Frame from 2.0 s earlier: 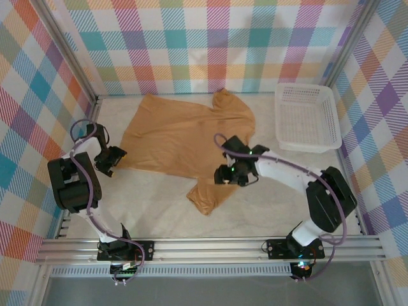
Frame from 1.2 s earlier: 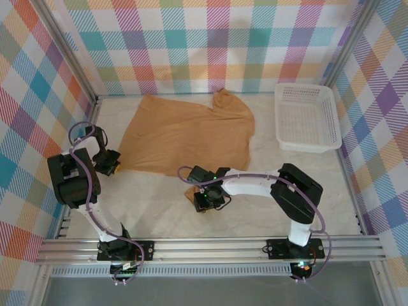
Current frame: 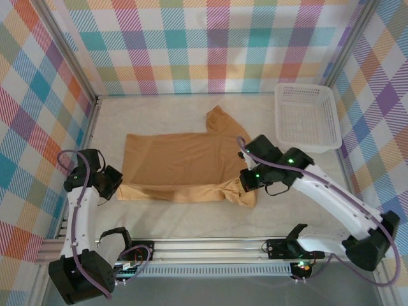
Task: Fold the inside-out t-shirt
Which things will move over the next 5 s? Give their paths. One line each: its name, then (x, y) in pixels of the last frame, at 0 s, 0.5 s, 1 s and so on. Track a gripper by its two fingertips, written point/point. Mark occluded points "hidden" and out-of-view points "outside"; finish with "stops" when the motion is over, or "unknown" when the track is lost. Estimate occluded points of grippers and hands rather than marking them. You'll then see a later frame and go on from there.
tan t-shirt: (193, 163) (193, 164) (194, 164) (194, 163) (193, 161) (193, 161) (193, 161) (192, 162) (189, 163) (185, 167) (185, 167)
robot's left gripper: (119, 183)/(119, 183) (120, 181)/(120, 181) (126, 180)/(126, 180) (124, 174)/(124, 174) (125, 174)/(126, 174) (128, 174)/(138, 165) (136, 186)/(145, 177) (134, 184)/(143, 176) (123, 184)/(132, 176) (122, 185)/(134, 175) (123, 170)/(136, 160)
robot's right gripper: (243, 182)/(244, 182) (239, 178)/(239, 178) (238, 172)/(238, 172) (236, 163)/(236, 163) (231, 154)/(233, 154) (233, 176)/(240, 177) (239, 195)/(252, 195) (244, 197)/(245, 197) (252, 197)/(252, 197) (245, 195)/(252, 195) (223, 180)/(231, 181)

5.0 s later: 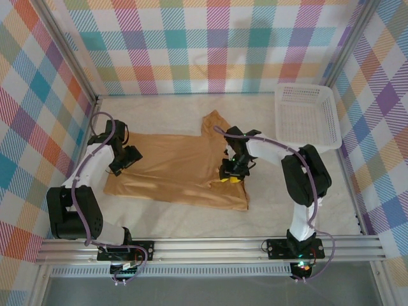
robot's left gripper: (123, 170)/(136, 160) (124, 171)/(138, 161) (124, 171)/(137, 162) (131, 169)/(144, 159) (131, 168)/(145, 159) (124, 133)/(136, 125) (121, 135)/(131, 128) (123, 135)/(129, 131) (123, 134)/(124, 134) (124, 132)/(124, 131) (120, 141)/(120, 141)
robot's right gripper: (223, 180)/(231, 181) (220, 176)/(221, 176) (207, 159)/(208, 159) (208, 165)/(219, 167) (219, 172)/(229, 173) (204, 108)/(217, 107) (213, 109)/(225, 112) (211, 109)/(217, 113) (213, 113)/(213, 113) (216, 99)/(216, 99) (221, 133)/(221, 133)

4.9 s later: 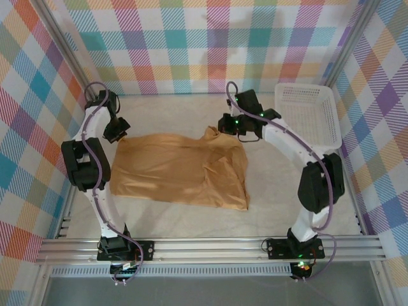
tan t-shirt: (181, 170) (180, 177) (179, 178) (179, 178) (180, 178) (180, 178) (179, 180) (179, 180) (177, 179) (174, 177) (173, 177)
robot's left gripper: (121, 138)/(121, 138) (117, 145)/(117, 145) (112, 160)/(113, 159) (112, 156)/(121, 149) (129, 158)/(139, 151) (130, 158)/(139, 152) (129, 157)/(138, 151) (125, 160)/(133, 153) (124, 160)/(132, 152) (119, 161)/(129, 153) (113, 153)/(123, 143)
robot's right gripper: (220, 127)/(220, 127) (223, 154)/(223, 154) (227, 181)/(227, 181) (223, 180)/(231, 181) (210, 176)/(220, 176) (204, 185)/(204, 185) (198, 189)/(212, 187) (227, 162)/(239, 166) (232, 161)/(232, 161) (229, 152)/(242, 156) (218, 171)/(237, 174)

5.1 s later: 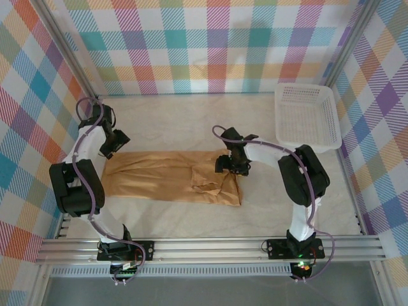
tan t-shirt: (173, 177) (171, 177) (176, 175) (181, 174) (187, 172) (181, 173) (175, 174) (171, 175) stops
robot's left gripper: (113, 154)/(124, 144) (119, 161)/(128, 152) (142, 154)/(152, 146) (136, 150)/(146, 141) (127, 149)/(136, 139) (123, 155)/(131, 145) (121, 163)/(128, 152) (148, 166)/(157, 159) (157, 177)/(167, 171) (154, 161)/(154, 161) (138, 163)/(143, 158)
robot's right gripper: (219, 172)/(236, 174) (226, 174)/(226, 174) (257, 160)/(257, 160) (245, 156)/(245, 156) (212, 147)/(212, 147) (176, 150)/(176, 150) (142, 167)/(154, 164) (198, 169)/(206, 169) (198, 175)/(207, 176) (194, 178)/(203, 179) (188, 188)/(197, 188)

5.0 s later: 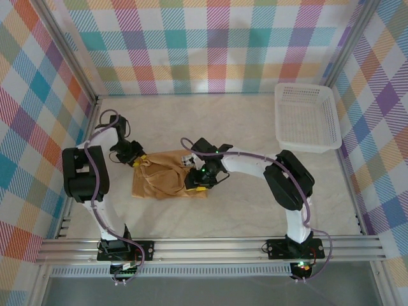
tan t-shirt: (171, 175) (171, 175) (171, 175) (171, 175) (172, 177) (172, 179) (203, 184) (206, 187) (206, 187) (206, 187) (205, 183)
robot's left gripper: (138, 163)/(143, 159) (156, 166)/(165, 162) (157, 179)/(167, 175) (154, 176)/(155, 176) (144, 199)/(144, 199) (144, 203)/(155, 195) (163, 161)/(174, 156) (181, 156)/(193, 154) (198, 167)/(206, 167) (197, 160)/(197, 160) (184, 153)/(184, 153)
robot's right gripper: (188, 188)/(197, 188) (196, 173)/(204, 174) (196, 172)/(204, 173) (186, 164)/(193, 165) (184, 159)/(192, 160) (181, 158)/(188, 159) (216, 197)/(224, 198) (222, 158)/(230, 160) (225, 163)/(233, 165) (223, 164)/(223, 164) (232, 155)/(232, 155)

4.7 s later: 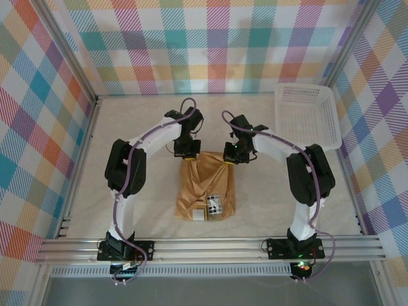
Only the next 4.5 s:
tan t-shirt: (206, 187) (205, 180) (205, 180) (205, 180) (205, 179) (204, 175) stops
robot's left gripper: (191, 159)/(191, 158) (185, 151)/(189, 151) (184, 149)/(195, 149) (192, 155)/(198, 156) (191, 141)/(191, 141) (185, 140)/(186, 140) (168, 139)/(184, 139) (159, 147)/(174, 142) (171, 150)/(183, 144) (183, 154)/(190, 150)
robot's right gripper: (227, 161)/(227, 161) (228, 154)/(228, 154) (223, 151)/(229, 153) (223, 154)/(229, 156) (226, 153)/(226, 153) (231, 148)/(231, 148) (223, 149)/(240, 152) (224, 152)/(234, 154) (225, 152)/(230, 153) (224, 152)/(229, 153)

